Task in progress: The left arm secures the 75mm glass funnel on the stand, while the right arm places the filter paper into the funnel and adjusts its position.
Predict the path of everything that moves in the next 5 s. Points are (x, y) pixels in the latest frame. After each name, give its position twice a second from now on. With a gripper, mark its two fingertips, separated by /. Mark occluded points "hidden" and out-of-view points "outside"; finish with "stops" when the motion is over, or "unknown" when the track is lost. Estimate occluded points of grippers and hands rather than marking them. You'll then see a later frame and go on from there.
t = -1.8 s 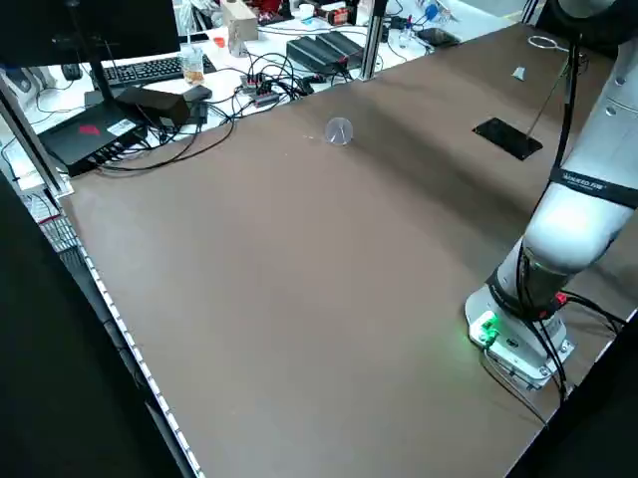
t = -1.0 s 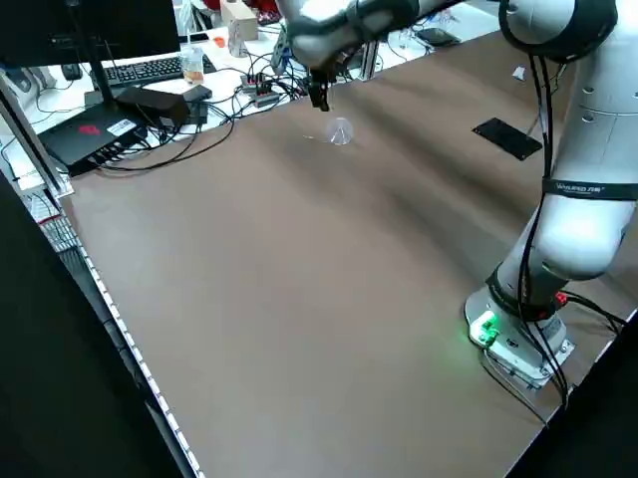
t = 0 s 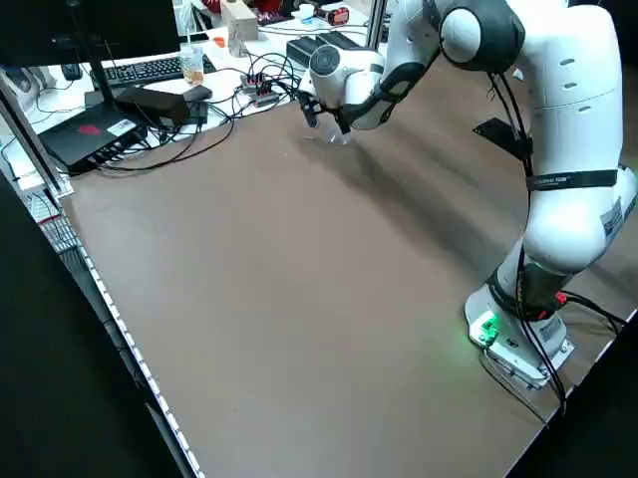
clear glass funnel: (337, 131) (337, 131) (337, 131) (336, 129) (334, 127) (351, 108) (374, 83) (393, 67) (404, 70) (415, 73) (412, 71)
white folded filter paper: (518, 73) hidden hidden hidden hidden hidden hidden (529, 46) hidden hidden hidden
left gripper: (313, 126)/(346, 132) (313, 127)/(344, 130) (313, 127)/(341, 128) (314, 126)/(341, 125) (315, 125)/(342, 123) (332, 102)/(356, 98) (355, 72)/(376, 66) (376, 51)/(394, 46) (395, 51)/(409, 53) (413, 50)/(424, 59) (408, 44)/(422, 58)

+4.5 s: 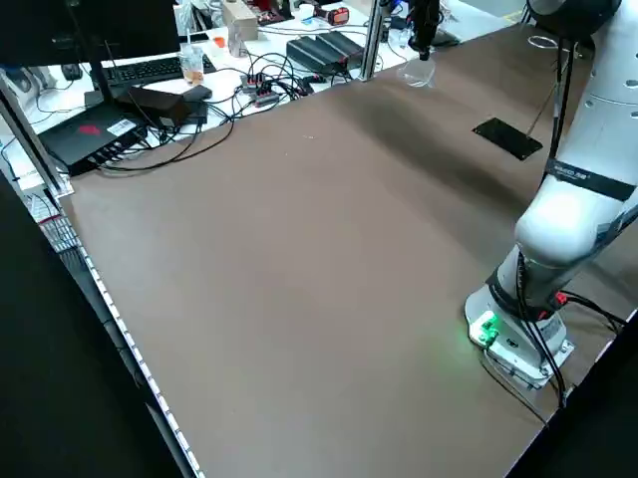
clear glass funnel: (416, 73) (412, 71) (423, 61) (441, 46) (460, 31) (515, 14) (539, 9) (553, 7) (550, 11) (549, 17) (544, 27)
left gripper: (415, 50)/(425, 60) (407, 44)/(422, 58) (419, 32)/(433, 48) (440, 18)/(452, 33) (462, 4)/(471, 18) outside outside outside outside (551, 1)/(562, 8) (546, 10)/(557, 20)

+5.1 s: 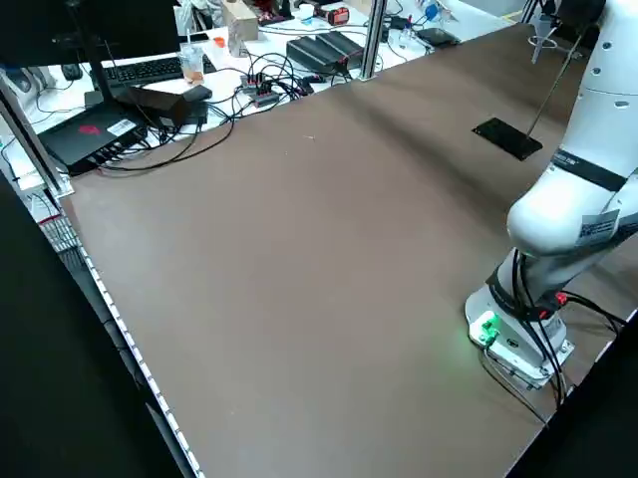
clear glass funnel: (542, 30) (540, 35) (539, 41) (539, 45) stops
white folded filter paper: hidden hidden hidden hidden hidden hidden hidden (563, 5) (558, 15) (550, 27) (543, 39)
left gripper: (544, 12)/(555, 24) (542, 18)/(553, 30) (541, 23)/(552, 35) (537, 24)/(552, 39) (533, 25)/(554, 42) (532, 23)/(555, 41) outside outside outside outside outside

